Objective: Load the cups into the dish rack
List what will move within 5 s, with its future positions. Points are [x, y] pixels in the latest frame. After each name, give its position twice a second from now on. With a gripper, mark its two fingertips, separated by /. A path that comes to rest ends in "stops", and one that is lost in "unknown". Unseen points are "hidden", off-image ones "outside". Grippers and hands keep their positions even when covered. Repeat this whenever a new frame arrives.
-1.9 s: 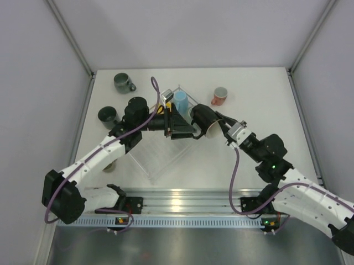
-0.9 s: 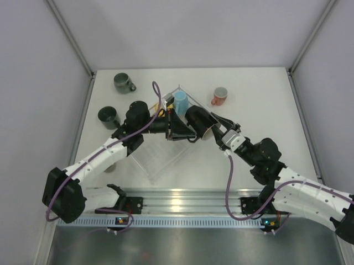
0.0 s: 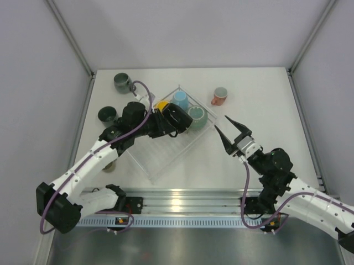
black mug: [177, 118] [171, 121] [168, 126] [170, 133] [173, 136] [173, 137] [175, 136] stops
robot's left gripper: [172, 130]/[175, 129] [160, 131]/[162, 130] [162, 134]/[165, 134] [162, 142]/[165, 142] [165, 144]/[168, 144] [167, 142]/[172, 142] [173, 141]/[177, 142] [173, 141]/[179, 142] [168, 132]/[175, 132] [165, 125]/[173, 125] [157, 120]/[165, 120]
robot's right gripper: [215, 125]/[224, 116] [217, 123]/[227, 115] [219, 122]/[229, 114] [221, 122]/[231, 114] [221, 122]/[231, 114] [222, 121]/[232, 113] [223, 121]/[233, 114] [221, 111]/[234, 106] [231, 93]/[242, 95] [224, 87]/[233, 89] [222, 97]/[229, 98]

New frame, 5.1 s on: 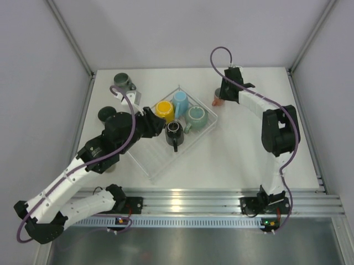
small pink mug: [220, 97] [218, 99] [228, 89] [228, 85] [224, 86] [217, 93] [210, 100] [198, 105] [174, 108] [157, 113] [150, 121]
robot's left gripper: [157, 120]/[165, 120] [162, 120]/[170, 120] [171, 118]/[179, 119] [183, 115]/[190, 117] [202, 113]/[207, 116] [210, 109]/[214, 112] [211, 112]/[212, 113] [202, 116]/[203, 116] [174, 120]/[176, 120] [149, 120]/[151, 119] [147, 130]/[150, 129]
robot's right gripper: [222, 97]/[228, 98] [225, 97]/[226, 97] [239, 90]/[239, 91] [238, 84]/[238, 84] [232, 83]/[232, 84] [221, 91]/[221, 91] [216, 98]/[215, 98] [220, 103]/[221, 104] [228, 101]/[235, 102] [229, 103]/[238, 104] [229, 104]/[239, 104]

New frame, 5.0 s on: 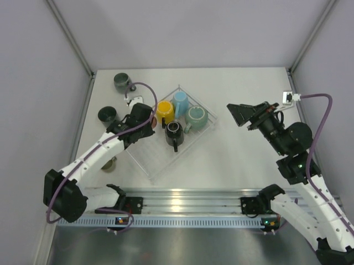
dark green mug with white markings: [110, 118] [110, 118] [110, 118] [110, 118] [110, 118] [110, 118] [110, 118] [110, 118] [110, 118] [110, 117] [111, 108]
robot's left gripper: [147, 130]/[150, 130] [148, 135]/[151, 134] [148, 137]/[153, 135] [147, 129]/[155, 127] [144, 108]/[154, 105] [113, 104]/[121, 99] [94, 114]/[102, 107] [99, 120]/[106, 113] [101, 126]/[107, 120] [103, 125]/[105, 123] [102, 118]/[103, 117]
robot's right gripper: [229, 104]/[240, 104] [230, 105]/[242, 105] [233, 105]/[245, 105] [234, 102]/[246, 103] [230, 100]/[244, 101] [230, 101]/[246, 100] [232, 104]/[249, 101] [232, 104]/[249, 101] [232, 104]/[249, 101] [229, 104]/[246, 101] [223, 103]/[239, 101]

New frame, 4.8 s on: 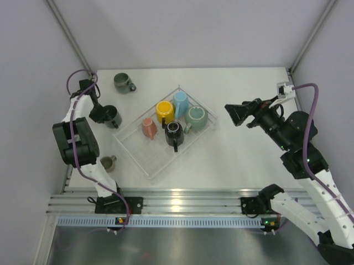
dark green mug with white markings: [111, 116] [112, 92] [127, 78] [139, 70] [145, 70] [148, 73] [152, 77] [156, 80] [146, 101] [137, 120] [133, 131]
robot's left gripper: [103, 123]/[104, 122] [104, 100]/[105, 99] [123, 82]/[123, 81] [135, 74]/[135, 73] [144, 75]/[144, 75] [147, 77]/[147, 77] [147, 86]/[148, 82] [135, 95]/[139, 90] [103, 94]/[113, 85] [95, 91]/[105, 82] [95, 93]/[106, 84]
robot's right gripper: [226, 105]/[242, 102] [219, 98]/[234, 95] [191, 88]/[202, 86] [153, 89]/[159, 85] [144, 91]/[146, 88] [146, 93]/[146, 93] [149, 96]/[149, 95] [154, 98]/[155, 97] [152, 112]/[153, 112] [142, 136]/[144, 135] [140, 143]/[142, 142]

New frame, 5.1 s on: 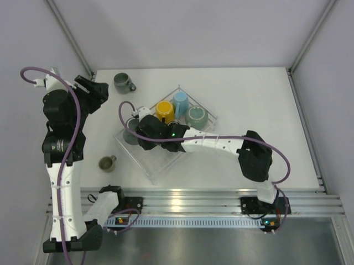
robot's left gripper: [94, 93]/[105, 84] [94, 93]/[105, 84] [95, 93]/[106, 84] [96, 94]/[107, 85] [96, 94]/[107, 85] [96, 87]/[108, 79] [105, 76]/[115, 69] [107, 82]/[114, 74] [115, 93]/[121, 87] [119, 96]/[120, 95] [116, 86]/[117, 85]
robot's right gripper: [140, 144]/[142, 143] [142, 148]/[143, 147] [142, 149]/[143, 148] [138, 147]/[141, 145] [134, 147]/[140, 142] [144, 141]/[157, 131] [168, 143]/[184, 129] [177, 139]/[193, 125] [173, 139]/[189, 126] [172, 139]/[189, 126] [177, 135]/[194, 125]

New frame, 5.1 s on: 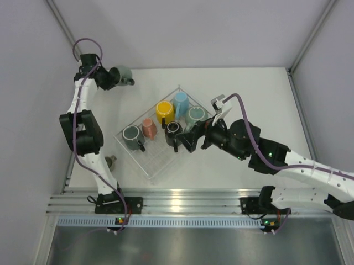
rounded gray mug: [121, 76] [142, 78] [154, 88] [156, 101] [154, 103] [156, 102] [164, 103] [170, 112] [156, 134] [156, 141] [158, 142]
robot's left gripper: [117, 85]/[118, 83] [140, 84]/[141, 83] [155, 91]/[156, 90] [158, 100]/[159, 100] [156, 99]/[157, 99] [153, 101]/[157, 102] [145, 103]/[152, 102] [119, 96]/[130, 89] [114, 96]/[125, 88] stops
robot's right gripper: [177, 134]/[194, 125] [175, 134]/[187, 127] [163, 129]/[169, 125] [155, 123]/[158, 121] [154, 121]/[154, 121] [154, 122]/[155, 122] [165, 116]/[166, 117] [171, 128]/[173, 128] [160, 149]/[162, 148] [163, 154]/[165, 152] [165, 155]/[167, 153]

